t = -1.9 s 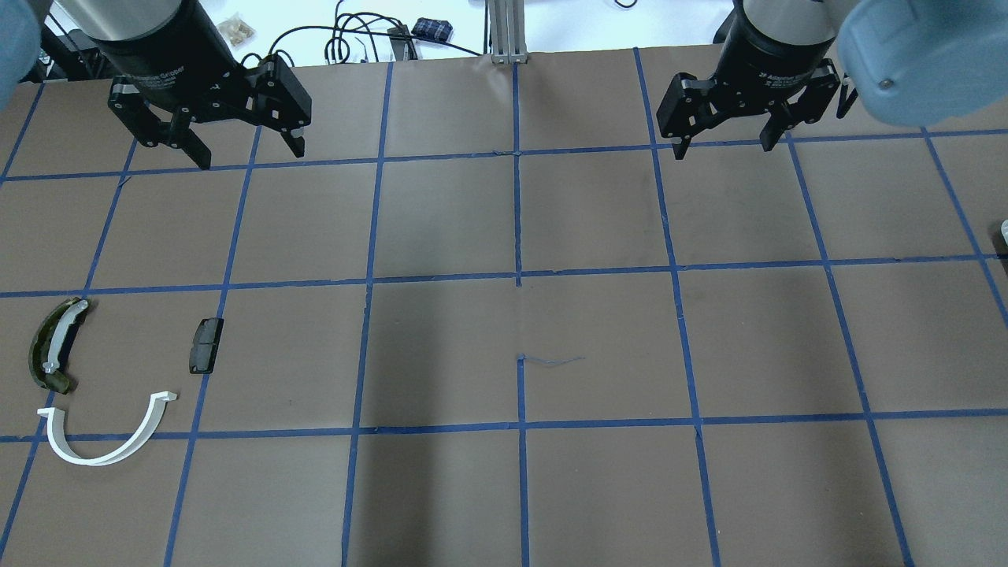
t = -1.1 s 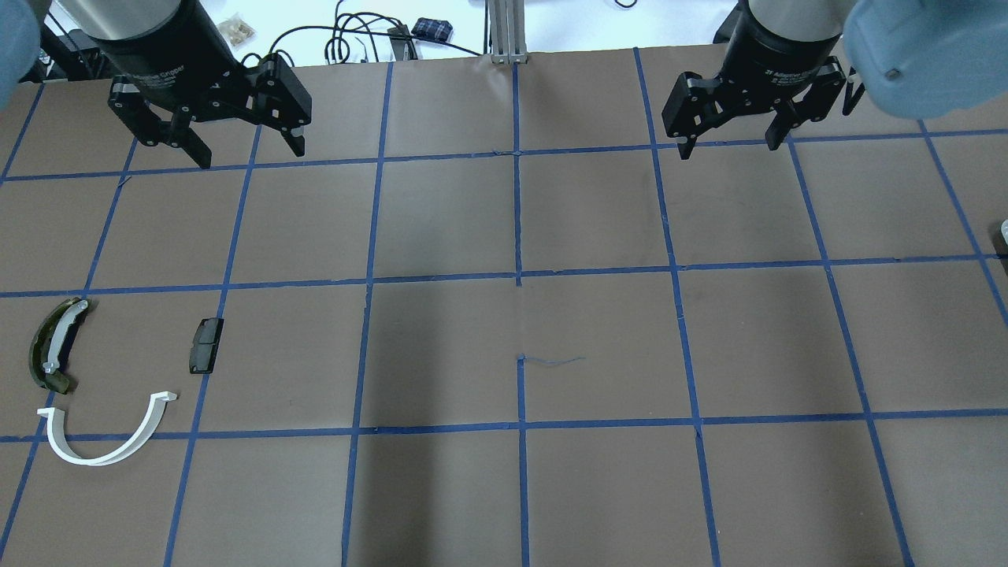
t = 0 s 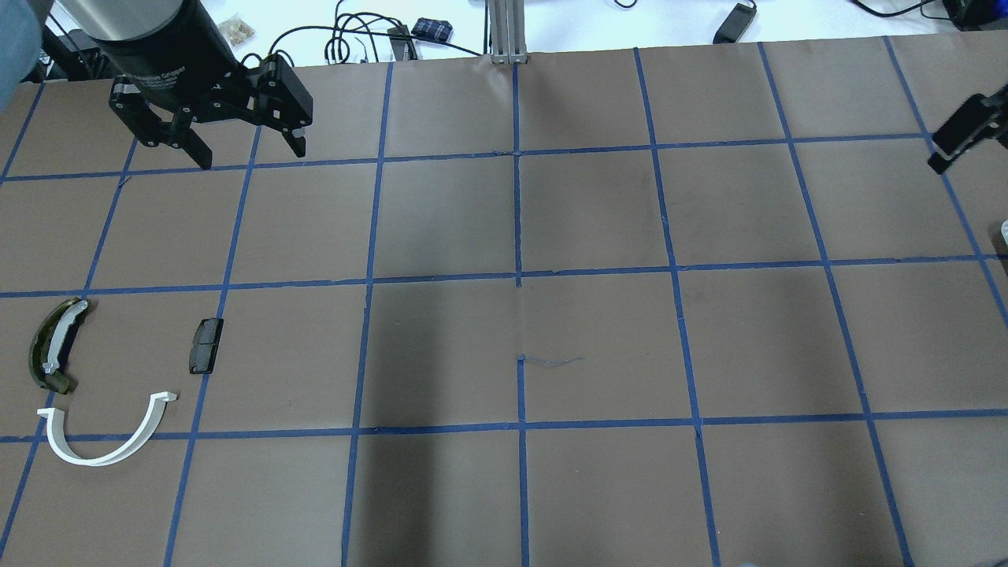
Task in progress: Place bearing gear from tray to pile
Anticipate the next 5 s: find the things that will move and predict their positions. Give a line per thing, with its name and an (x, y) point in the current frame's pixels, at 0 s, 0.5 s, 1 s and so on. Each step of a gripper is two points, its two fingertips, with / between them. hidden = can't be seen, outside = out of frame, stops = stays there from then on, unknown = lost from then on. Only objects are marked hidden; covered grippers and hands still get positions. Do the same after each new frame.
small black bearing gear: hidden hidden hidden hidden hidden hidden hidden (724, 201) (583, 259) (548, 280) (537, 290)
robot's left gripper: (214, 163)/(299, 151) (214, 163)/(299, 151) (214, 164)/(299, 151) (214, 164)/(299, 151) (214, 164)/(299, 151) (213, 162)/(298, 150) (215, 166)/(300, 153) (216, 170)/(301, 157) (217, 169)/(301, 157) (214, 166)/(298, 155) (265, 195)/(338, 182)
robot's right gripper: (986, 176)/outside outside outside outside outside outside (950, 179)/(961, 170) (722, 199)/(735, 194) (579, 259)/(593, 256) (535, 285)/(551, 283) (551, 248)/(603, 241)

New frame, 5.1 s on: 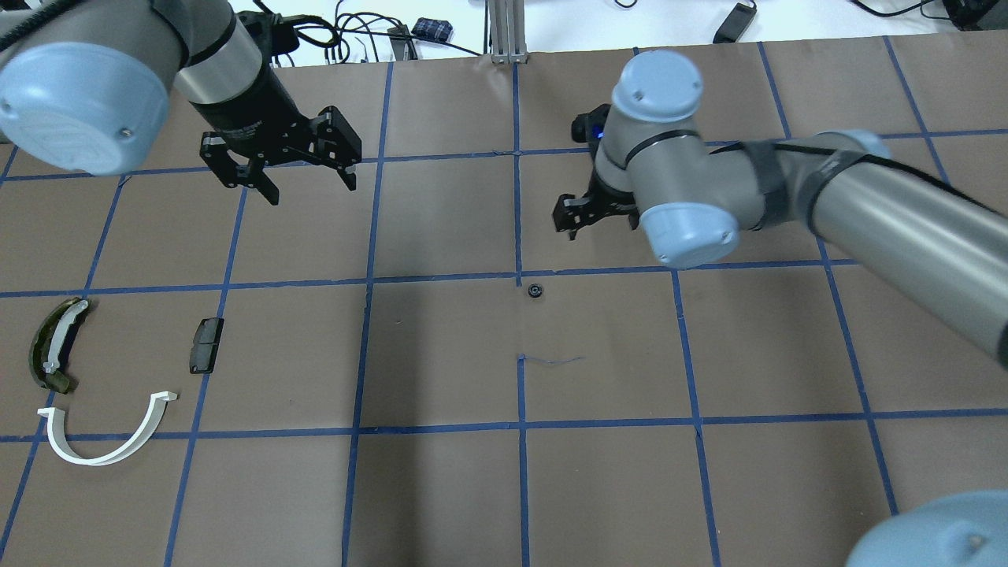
small black bearing gear: (535, 291) (535, 291) (535, 291) (535, 291) (535, 291) (535, 291) (534, 290) (467, 261) (338, 253) (226, 291) (144, 334)
small black bearing gear: hidden hidden hidden hidden hidden hidden hidden hidden hidden (738, 218) (561, 247)
robot's left gripper: (279, 199)/(350, 185) (398, 221)/(460, 206) (479, 253)/(536, 240) (504, 279)/(557, 271) (515, 289)/(553, 284) (526, 292)/(547, 289) (529, 289)/(543, 288) (472, 263)/(487, 261) (334, 248)/(349, 247) (218, 293)/(233, 292) (141, 336)/(154, 336)
robot's right gripper: (573, 235)/(630, 226) (787, 202)/(842, 179) outside outside outside outside outside outside (936, 204)/(947, 196) (734, 211)/(748, 206) (546, 247)/(560, 246)

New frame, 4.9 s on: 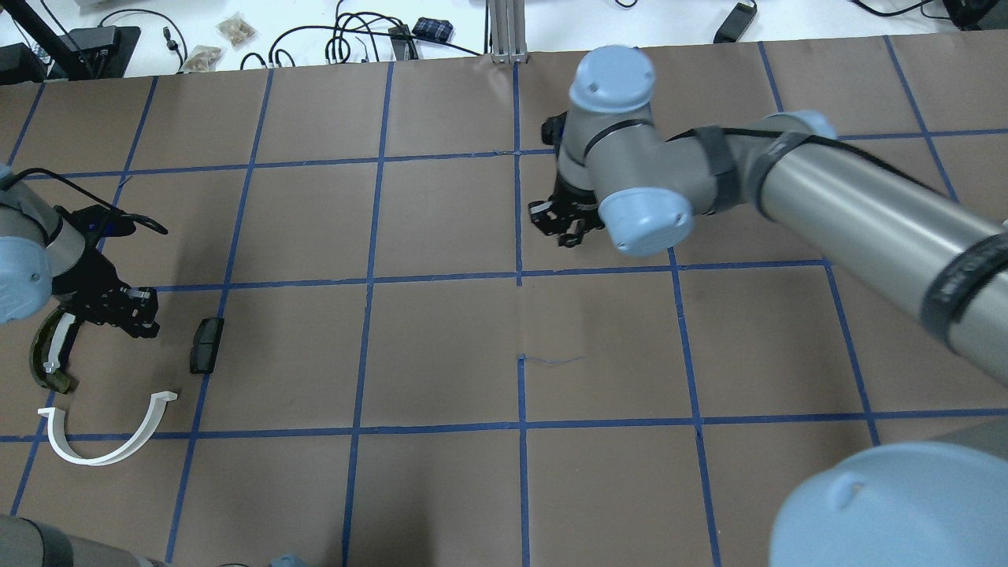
small black bearing gear: (569, 243) (509, 276) (509, 278) (509, 279) (509, 279) (509, 279) (509, 279) (509, 279) (508, 279) (493, 271) (376, 271)
robot's left gripper: (144, 334)/(158, 333) (135, 341)/(150, 341) (147, 285)/(194, 287) (268, 241)/(321, 238) (383, 241)/(435, 230) (453, 270)/(506, 258) (467, 279)/(517, 268) (477, 284)/(521, 274) (491, 284)/(514, 279) (489, 275)/(503, 272) (374, 262)/(389, 261)
robot's right gripper: (560, 242)/(574, 240) (504, 271)/(520, 269) (522, 223)/(579, 216) (611, 192)/(683, 182) (636, 182)/(714, 170) (641, 173)/(719, 161) (641, 174)/(719, 162) (640, 172)/(718, 161) (640, 165)/(718, 154) (647, 168)/(727, 157) (660, 165)/(742, 157)

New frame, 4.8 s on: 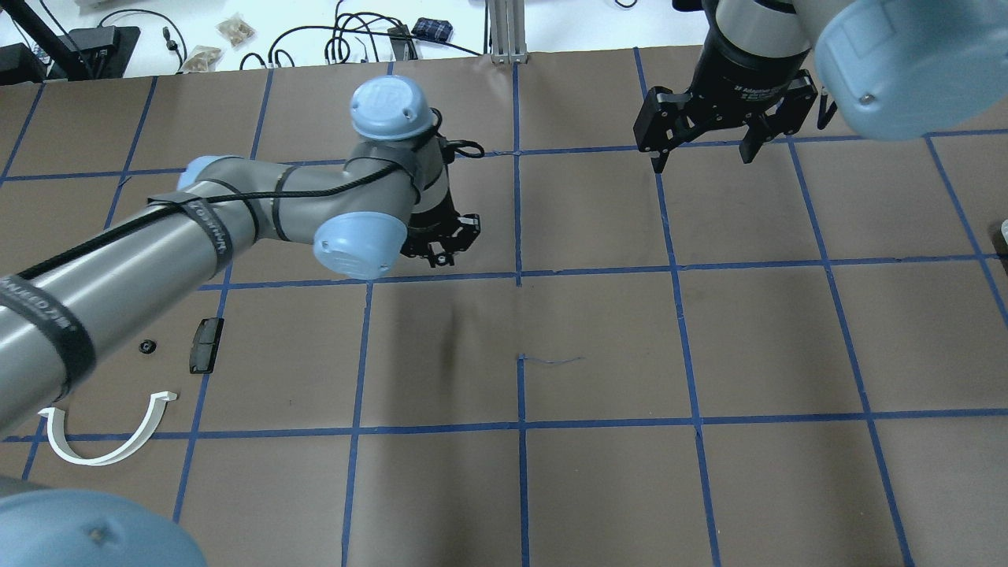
small black bearing gear: (441, 261) (269, 286) (151, 327) (126, 337) (123, 339) (126, 339) (133, 340) stops
robot's left gripper: (436, 263)/(451, 261) (263, 285)/(278, 285) (140, 323)/(155, 324) (106, 360)/(120, 361) (110, 347)/(124, 348) (122, 339)/(135, 340) (107, 331)/(144, 333) (151, 280)/(193, 285) (207, 228)/(258, 233) (212, 199)/(273, 204) (227, 220)/(291, 220)

